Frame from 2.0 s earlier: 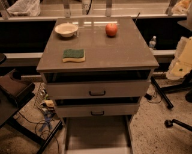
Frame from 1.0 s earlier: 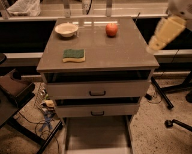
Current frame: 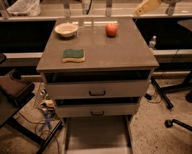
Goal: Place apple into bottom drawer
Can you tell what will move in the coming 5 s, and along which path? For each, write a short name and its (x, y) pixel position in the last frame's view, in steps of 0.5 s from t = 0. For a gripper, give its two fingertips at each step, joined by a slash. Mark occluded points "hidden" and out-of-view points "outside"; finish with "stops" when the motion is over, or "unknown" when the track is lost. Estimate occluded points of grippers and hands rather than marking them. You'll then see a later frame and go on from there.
red apple: (111, 29) (111, 29) (111, 29) (111, 29) (111, 29) (111, 29) (111, 29) (108, 30) (107, 30) (107, 29) (113, 20)
robot gripper: (135, 15)/(133, 13) (129, 16)/(128, 14) (121, 19)/(120, 16) (113, 23)/(112, 20) (105, 28)/(106, 25) (100, 30)/(102, 26) (97, 32)/(99, 26) (100, 31)/(103, 27) (100, 32)/(103, 27) (100, 31)/(103, 26) (106, 23)/(109, 18)

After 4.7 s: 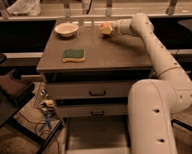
red apple: (107, 29) (117, 15) (132, 0) (137, 8) (150, 34) (163, 60) (165, 68) (157, 79) (143, 98) (132, 110) (127, 115)
robot gripper: (100, 30)/(103, 26) (109, 19)/(112, 14) (124, 0)/(129, 0) (125, 13)/(132, 6) (137, 39)/(147, 30) (150, 64)/(161, 55) (153, 72)/(163, 63) (145, 83)/(155, 74) (133, 103)/(143, 91) (124, 116)/(133, 103) (119, 122)/(128, 108)

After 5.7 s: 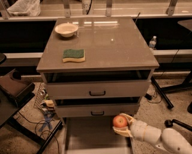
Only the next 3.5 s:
red apple: (120, 122) (111, 126) (100, 131) (93, 135) (88, 137) (86, 138) (85, 138) (85, 139)
robot gripper: (113, 129)/(121, 115) (105, 132)/(110, 119) (96, 138)/(100, 125) (89, 142)/(93, 129) (84, 144)/(87, 131) (82, 145)/(85, 131) (81, 145)/(84, 131) (81, 146)/(84, 132)

